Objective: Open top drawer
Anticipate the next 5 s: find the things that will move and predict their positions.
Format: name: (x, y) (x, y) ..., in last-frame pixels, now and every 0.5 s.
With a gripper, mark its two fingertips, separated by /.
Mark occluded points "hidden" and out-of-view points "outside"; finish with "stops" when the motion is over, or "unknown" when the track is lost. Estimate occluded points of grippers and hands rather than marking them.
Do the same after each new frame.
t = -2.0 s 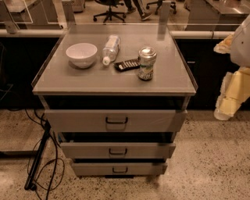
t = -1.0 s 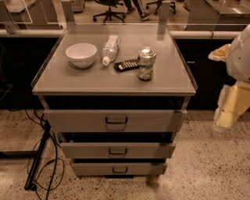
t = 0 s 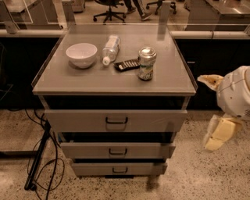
robot gripper: (198, 79)/(208, 150) (183, 89)/(189, 154) (170, 94)/(173, 154) (159, 98)/(159, 151) (150, 100)/(149, 148) (149, 101)/(147, 147) (147, 103)/(145, 146) (147, 104)/(144, 142) (146, 107)/(142, 132) (146, 111)/(143, 132) (145, 114)/(143, 132)

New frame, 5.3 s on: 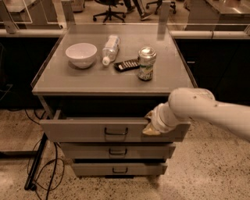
gray drawer with black handle: (115, 127) (115, 128) (115, 128) (115, 128) (115, 129) (115, 131) (115, 133) stops
robot gripper: (145, 117)/(143, 132) (146, 119)/(144, 135) (146, 120)/(144, 136) (148, 114)/(145, 143) (147, 120)/(145, 136) (147, 126)/(146, 141) (147, 129)/(146, 145) (148, 131)/(147, 147) (148, 131)/(147, 147) (152, 121)/(150, 159) (153, 124)/(151, 159)

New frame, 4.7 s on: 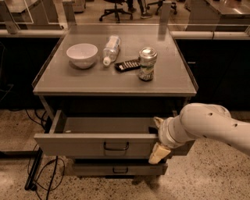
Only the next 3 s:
gray drawer with black handle: (115, 134) (115, 134) (114, 138) (113, 142) stops
robot gripper: (154, 118)/(151, 162) (153, 127)/(151, 157) (155, 139)/(154, 158) (154, 150)/(154, 163) (155, 150)/(155, 163) (155, 146)/(155, 166) (155, 143)/(155, 169)

